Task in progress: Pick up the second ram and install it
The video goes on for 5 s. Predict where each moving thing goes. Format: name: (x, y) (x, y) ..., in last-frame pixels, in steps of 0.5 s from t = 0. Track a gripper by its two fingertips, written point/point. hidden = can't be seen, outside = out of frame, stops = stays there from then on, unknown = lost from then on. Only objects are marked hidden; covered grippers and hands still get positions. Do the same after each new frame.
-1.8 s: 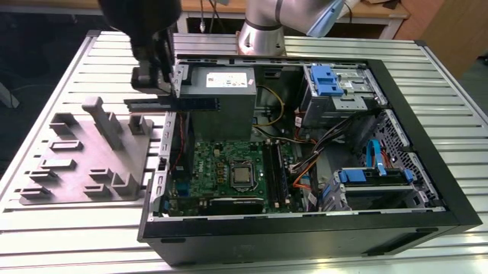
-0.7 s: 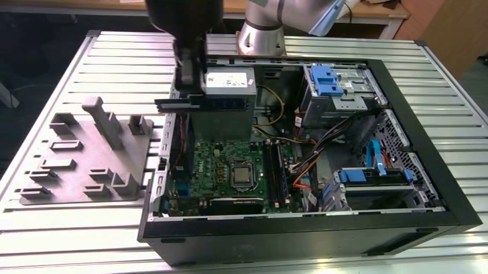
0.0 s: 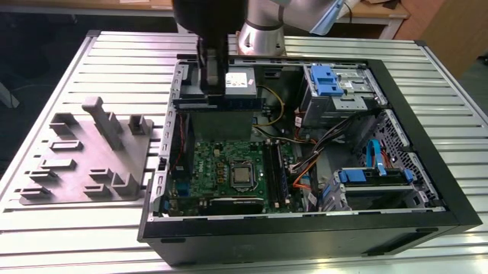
dark blue RAM stick: (220, 104) (226, 105) (230, 105) (230, 106) (230, 109) (231, 111) (231, 114) (231, 117) (234, 119) (236, 121) (238, 123)
gripper: (215, 107)/(215, 107) (226, 107)/(226, 107) (230, 107)/(230, 107) (230, 108)/(230, 108) (230, 110)/(230, 110) (230, 113)/(230, 113) (230, 116)/(230, 116) (230, 118)/(230, 118) (232, 119)/(232, 119) (235, 121)/(235, 121) (238, 123)/(238, 123)

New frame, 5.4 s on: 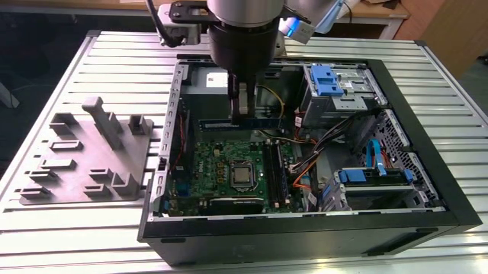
dark blue RAM stick: (239, 124) (240, 126) (241, 128) (243, 130) (244, 132) (244, 134) (244, 136) stops
gripper: (239, 126)/(239, 126) (240, 128)/(240, 128) (241, 131)/(241, 131) (240, 133)/(240, 133) (242, 134)/(242, 134) (244, 135)/(244, 135) stops

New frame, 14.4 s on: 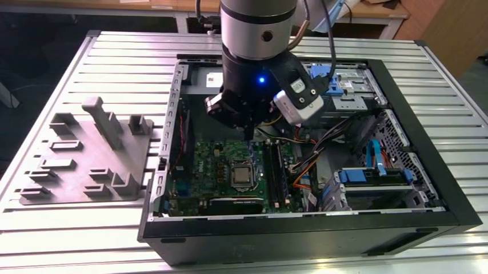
dark blue RAM stick: (249, 142) (249, 142) (249, 142) (249, 142) (252, 142) (260, 142) (267, 142) (273, 142) (275, 143) (276, 145) (275, 148)
gripper: (248, 139)/(248, 139) (249, 140)/(249, 140) (249, 140)/(249, 140) (249, 140)/(249, 140) (251, 140)/(251, 140) (260, 139)/(260, 139) (266, 139)/(266, 139) (272, 139)/(272, 139) (276, 139)/(276, 139) (275, 141)/(275, 141) (275, 144)/(275, 144)

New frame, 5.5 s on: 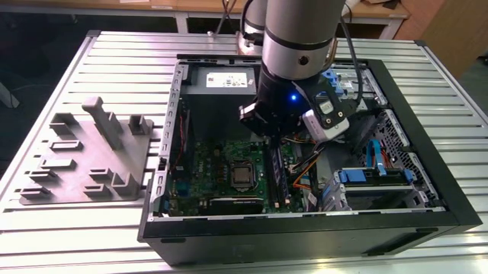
dark blue RAM stick: (274, 151) (274, 154) (273, 157) (273, 159) (275, 161) (275, 163) (275, 163) stops
gripper: (274, 147)/(274, 147) (273, 150)/(273, 150) (273, 153)/(273, 153) (272, 155)/(272, 155) (273, 156)/(273, 156) (274, 158)/(274, 158) (274, 158)/(274, 158) stops

